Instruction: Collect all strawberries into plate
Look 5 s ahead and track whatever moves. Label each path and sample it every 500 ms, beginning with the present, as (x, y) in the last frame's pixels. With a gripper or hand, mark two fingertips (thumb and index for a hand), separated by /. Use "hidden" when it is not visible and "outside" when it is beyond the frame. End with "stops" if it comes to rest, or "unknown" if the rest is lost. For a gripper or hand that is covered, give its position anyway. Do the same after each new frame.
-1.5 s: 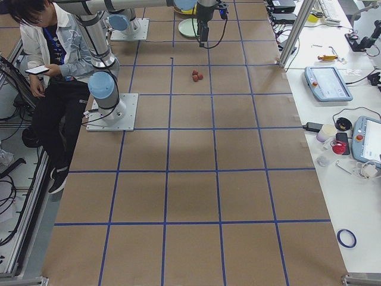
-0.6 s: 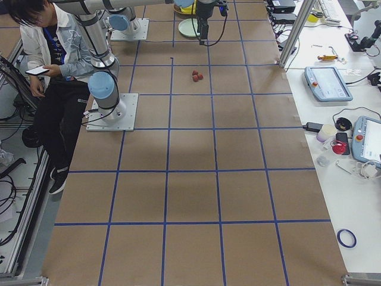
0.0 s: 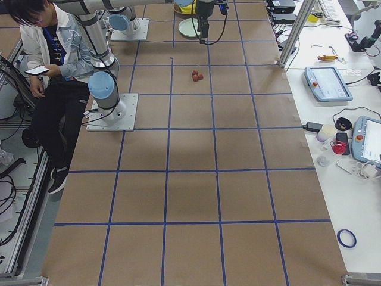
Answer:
robot's right gripper: (200, 32)/(202, 44) (200, 33)/(202, 44) (200, 36)/(202, 47) (199, 39)/(202, 50) (202, 46)/(203, 57) (207, 57)/(206, 68) (204, 63)/(201, 73) (204, 67)/(201, 77) (206, 70)/(202, 80) (204, 71)/(200, 80) (202, 73)/(199, 81)

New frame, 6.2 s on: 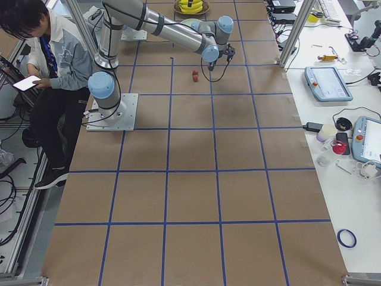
red strawberry: (210, 69) (206, 63) (203, 58) (200, 54) (200, 55) (199, 55) hidden hidden hidden hidden hidden
smartphone with bright screen: (27, 83) (23, 90) (18, 96) (15, 101) (14, 102) (13, 103) (14, 103) (17, 102) (20, 101) (32, 110) (48, 121)
human hand on the right: (33, 82)/(32, 88) (28, 88)/(27, 94) (23, 94)/(23, 100) (19, 98)/(19, 104) (18, 99)/(18, 105) (16, 99)/(17, 105) (18, 99)/(19, 105) (20, 99)/(22, 105) (23, 99)/(25, 104) (35, 108)/(37, 112) (49, 118)/(51, 123)
robot's right gripper: (213, 61)/(212, 65) (209, 52)/(207, 56) (203, 50)/(203, 54) (200, 51)/(199, 55) (200, 49)/(198, 56) (203, 45)/(202, 55) (207, 56)/(204, 66) (207, 66)/(198, 73) (204, 72)/(193, 76) (202, 76)/(191, 80) (201, 76)/(190, 80)

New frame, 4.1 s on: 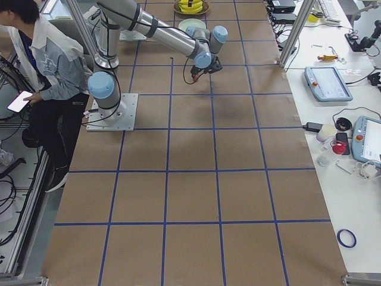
red strawberry: (195, 79) (195, 79) (195, 79) (195, 79) (196, 78) (197, 73) (197, 66) (197, 59) stops
smartphone with bright screen: (20, 101) (37, 113) (49, 123) (51, 130) (51, 137) (50, 139) (50, 137) (50, 134) (50, 127) (49, 116) (42, 101)
human hand on the left: outside outside outside outside outside outside outside outside outside (49, 97)/(48, 102) (57, 106)/(54, 110)
human hand on the right: (23, 99)/(26, 104) (39, 111)/(41, 115) (50, 120)/(52, 125) (50, 127)/(53, 130) (49, 134)/(52, 137) (48, 135)/(51, 138) (49, 132)/(52, 136) (49, 129)/(52, 134) (49, 122)/(52, 127) (50, 112)/(52, 117) (45, 97)/(45, 104)
robot's right gripper: (204, 74)/(193, 78) (202, 76)/(190, 80) (201, 77)/(190, 80) (199, 77)/(191, 80) (200, 78)/(195, 79) (211, 66)/(206, 68) (205, 56)/(201, 58) (201, 53)/(197, 55) (199, 55)/(195, 57) (198, 55)/(193, 58) (202, 50)/(193, 57)

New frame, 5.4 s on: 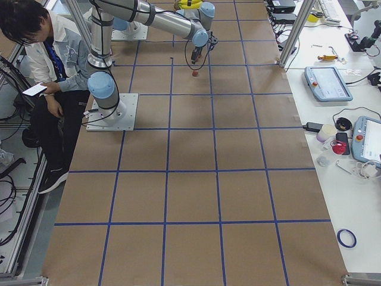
red strawberry: (195, 73) (195, 73) (195, 73) (195, 73) (195, 73) (196, 69) (197, 61) (198, 53) (197, 50) (195, 52) (194, 53)
smartphone with bright screen: (35, 90) (33, 95) (31, 99) stops
human hand on the right: (41, 85)/(39, 94) (39, 90)/(38, 98) (37, 94)/(36, 101) stops
robot's right gripper: (199, 55)/(193, 62) (197, 58)/(196, 67) (194, 63)/(196, 73) (192, 67)/(194, 76) (192, 72)/(193, 76) (196, 69)/(197, 72) (204, 58)/(204, 61) (199, 49)/(200, 52) (195, 46)/(195, 49) (192, 47)/(193, 50) (191, 45)/(192, 51)

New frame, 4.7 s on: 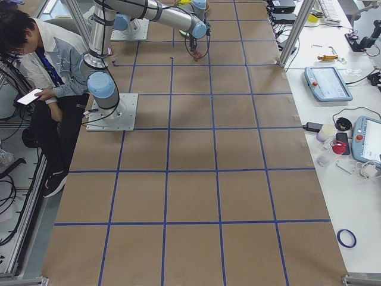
robot's left gripper: outside/(190, 1) outside/(190, 1) outside/(190, 2) outside/(191, 7) (194, 8)/(195, 16) (197, 17)/(197, 25) (197, 26)/(197, 34) (195, 36)/(197, 43) (194, 43)/(196, 50) (191, 47)/(194, 54) (191, 50)/(193, 55)
robot's right gripper: (191, 47)/(192, 51) (191, 42)/(193, 51) (197, 44)/(199, 53) (202, 51)/(204, 61) (198, 47)/(201, 57) (193, 38)/(196, 48) (193, 37)/(194, 48) (192, 40)/(194, 52) (192, 43)/(194, 55) stops

